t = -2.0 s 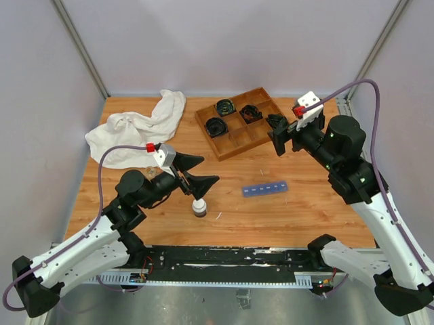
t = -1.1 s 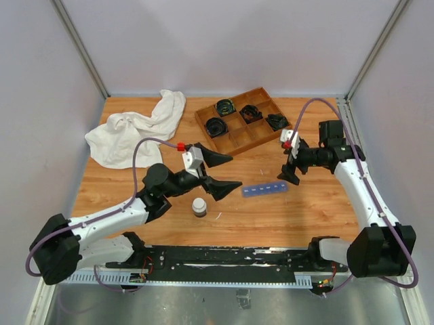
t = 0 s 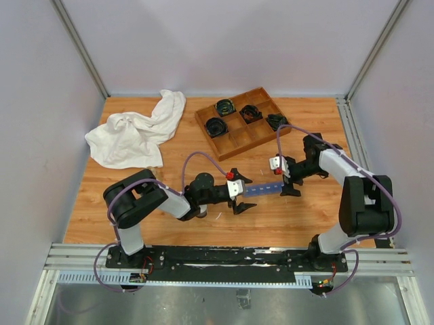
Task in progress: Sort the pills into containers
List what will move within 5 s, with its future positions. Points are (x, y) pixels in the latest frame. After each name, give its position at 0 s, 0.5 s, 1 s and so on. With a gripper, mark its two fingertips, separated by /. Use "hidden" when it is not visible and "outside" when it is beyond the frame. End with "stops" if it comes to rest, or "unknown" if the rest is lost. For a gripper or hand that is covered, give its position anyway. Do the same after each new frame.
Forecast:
blue pill organizer: (264, 189) (264, 189) (264, 189) (265, 189) (266, 194) stops
robot's left gripper: (252, 182)/(257, 204) (252, 182)/(257, 204) (252, 182)/(257, 204) (252, 182)/(257, 205) (255, 183)/(260, 207) (258, 185)/(262, 203) (259, 193)/(261, 202) (259, 196)/(260, 205) stops
robot's right gripper: (280, 195)/(276, 173) (277, 195)/(273, 179) (277, 194)/(274, 183) (276, 193)/(274, 183) (279, 198)/(276, 188) (278, 199)/(275, 189) (277, 199)/(275, 189) (278, 202)/(275, 192) (278, 202)/(275, 190) (277, 192)/(277, 177) (276, 185)/(279, 174)

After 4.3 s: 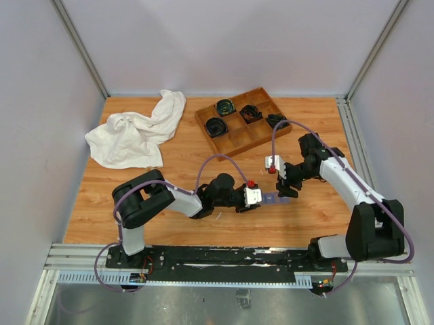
blue pill organizer: (267, 198) (268, 196) (270, 194) (270, 193) (268, 194) (266, 194) (266, 195) (265, 195) (260, 196) (256, 197) (253, 198)
robot's left gripper: (260, 197)/(261, 206) (261, 198)/(261, 207) (263, 197)/(264, 206) (263, 190)/(265, 199) (263, 186)/(266, 202) (264, 179)/(269, 197) (254, 173)/(262, 191) (237, 177)/(246, 192) (228, 180)/(239, 195) (220, 182)/(232, 195) (195, 166)/(214, 176)
robot's right gripper: (278, 195)/(278, 181) (275, 184)/(278, 173) (276, 182)/(281, 167) (282, 179)/(288, 164) (287, 180)/(294, 166) (290, 184)/(297, 171) (295, 191)/(298, 187) (289, 193)/(289, 192) (278, 195)/(278, 194) (280, 185)/(282, 178) (264, 185)/(269, 159)

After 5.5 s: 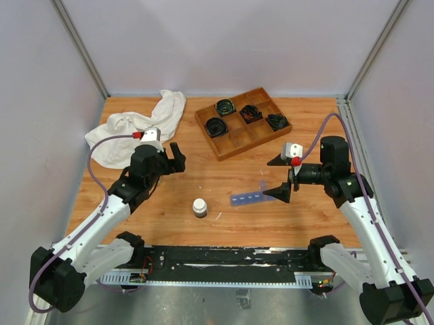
robot's left gripper: (161, 158)/(184, 155) (142, 164)/(164, 157) (142, 172)/(160, 162) (143, 170)/(157, 162) (147, 170)/(154, 167) (163, 161)/(170, 158) (216, 172)/(221, 174) (233, 171)/(239, 170) (235, 169)/(240, 168) stops
robot's right gripper: (263, 192)/(267, 164) (263, 192)/(267, 164) (262, 193)/(266, 166) (262, 194)/(266, 166) (262, 194)/(266, 166) (259, 199)/(260, 171) (248, 202)/(242, 173) (239, 194)/(239, 168) (237, 186)/(238, 170) stops

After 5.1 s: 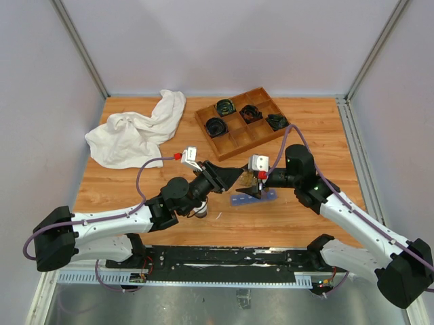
clear bottle of yellow pills: (247, 178) (247, 178) (248, 177) (248, 177) (248, 179) (251, 183) (253, 187) (255, 190) (254, 191) (254, 192) (254, 185)
robot's left gripper: (237, 169)/(242, 168) (237, 168)/(242, 167) (237, 168)/(242, 168) (237, 168)/(242, 168) (238, 169)/(243, 168) (221, 166)/(231, 175) (218, 175)/(228, 205) (231, 178)/(236, 209) (237, 181)/(238, 212) (243, 179)/(244, 200) (245, 186)/(246, 194)
robot's right gripper: (236, 189)/(237, 171) (236, 189)/(238, 169) (237, 187)/(239, 170) (237, 188)/(239, 170) (238, 187)/(239, 172) (240, 193)/(241, 177) (246, 199)/(244, 183) (249, 201)/(246, 186) stops

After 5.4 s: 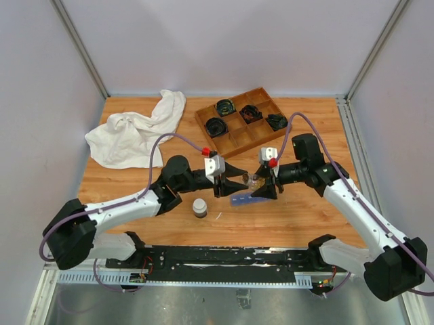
clear bottle of yellow pills: (255, 181) (257, 169) (258, 167) (258, 168) (257, 173) stops
robot's left gripper: (247, 177)/(248, 185) (247, 163)/(251, 168) (250, 161)/(256, 163) (236, 153)/(251, 165) (240, 166)/(245, 196) (248, 164)/(252, 188) (250, 169)/(252, 181) (250, 170)/(252, 179) (250, 171)/(255, 176) (244, 165)/(258, 177) (237, 165)/(252, 183)
robot's right gripper: (251, 194)/(250, 180) (251, 180)/(253, 166) (253, 177)/(255, 164) (252, 180)/(254, 167) (252, 186)/(252, 172) stops

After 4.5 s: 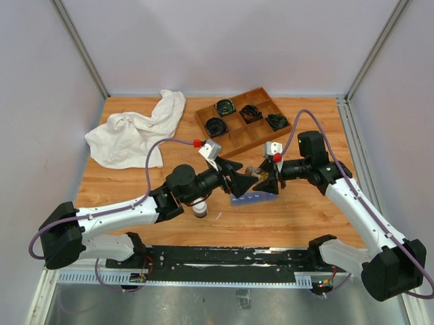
robot's left gripper: (243, 165)/(258, 177) (237, 165)/(252, 184) (241, 163)/(246, 189) (249, 159)/(252, 182) (251, 170)/(252, 176) (251, 170)/(253, 176) (245, 166)/(257, 173) (231, 165)/(244, 183) (242, 158)/(245, 187) (251, 165)/(251, 184) (251, 171)/(251, 179)

